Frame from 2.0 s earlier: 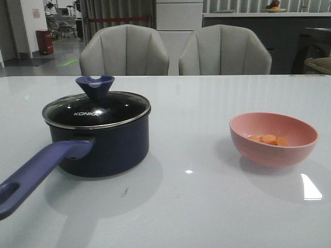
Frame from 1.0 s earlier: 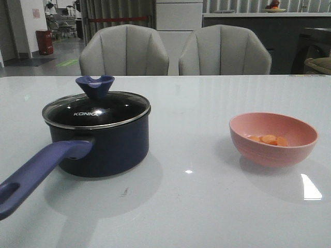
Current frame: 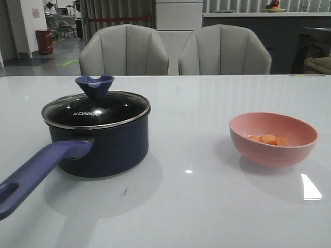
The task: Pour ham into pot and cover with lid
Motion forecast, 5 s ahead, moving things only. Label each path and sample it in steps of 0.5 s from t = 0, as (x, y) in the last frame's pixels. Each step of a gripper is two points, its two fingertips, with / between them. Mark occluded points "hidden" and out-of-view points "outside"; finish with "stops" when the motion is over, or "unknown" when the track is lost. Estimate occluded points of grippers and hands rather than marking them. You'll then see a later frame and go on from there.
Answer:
glass lid with blue knob: (96, 106) (96, 106) (96, 106) (96, 106) (96, 106) (96, 106) (96, 106) (96, 106) (97, 102) (99, 97) (101, 91)
left gripper: outside outside outside outside outside (68, 71)/(118, 71) (67, 80)/(119, 80) (72, 91)/(121, 90) (75, 90)/(123, 89) (77, 85)/(124, 84) (79, 79)/(125, 78)

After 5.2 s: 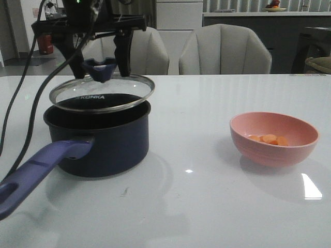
glass lid with blue knob: (102, 89) (59, 81) (16, 73) (6, 131) (6, 152) stops

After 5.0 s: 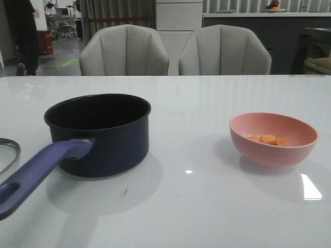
pink bowl: (274, 139) (274, 139) (274, 139) (274, 139) (274, 139) (270, 137) (261, 126) (227, 81) (178, 57) (120, 44) (87, 50)
orange ham slices: (269, 142) (269, 142) (269, 142) (269, 142) (269, 142) (267, 140) (258, 130) (222, 86) (174, 68) (121, 65) (94, 76)
right gripper: outside outside outside outside (317, 100)/(330, 104) (306, 118)/(320, 122) (288, 127)/(302, 129) (254, 79)/(268, 81) (200, 56)/(214, 56) (136, 46)/(150, 44) (105, 68)/(118, 69)

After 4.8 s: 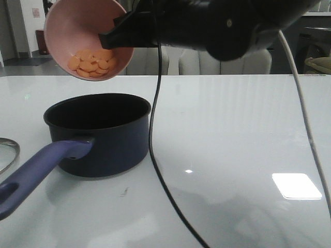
pink bowl: (89, 37) (86, 65) (89, 73) (103, 13) (196, 34) (245, 77) (267, 132) (271, 144) stops
orange ham slices: (92, 63) (95, 82) hidden hidden hidden hidden hidden hidden hidden hidden hidden
right gripper: (101, 41)/(116, 37) (109, 90)/(120, 91) (114, 98)/(124, 93) (110, 14)/(123, 12) (216, 33)/(231, 33) (268, 73)/(288, 74) (288, 125)/(315, 127) (309, 69)/(329, 71) outside outside outside

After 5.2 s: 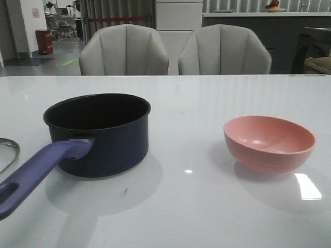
glass lid with blue knob: (6, 154) (6, 154) (6, 154) (6, 154) (6, 154) (6, 154) (6, 154) (7, 154) (15, 132) (27, 99) (42, 72)

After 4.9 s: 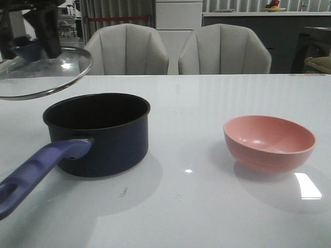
glass lid with blue knob: (37, 70) (80, 84) (96, 91) (96, 91) (95, 97) (95, 106) stops
left gripper: (9, 58)/(54, 57) (57, 72)/(98, 74) (73, 77)/(114, 82) (74, 76)/(114, 81) (74, 82)/(115, 88) (75, 91)/(116, 97) outside outside outside outside outside

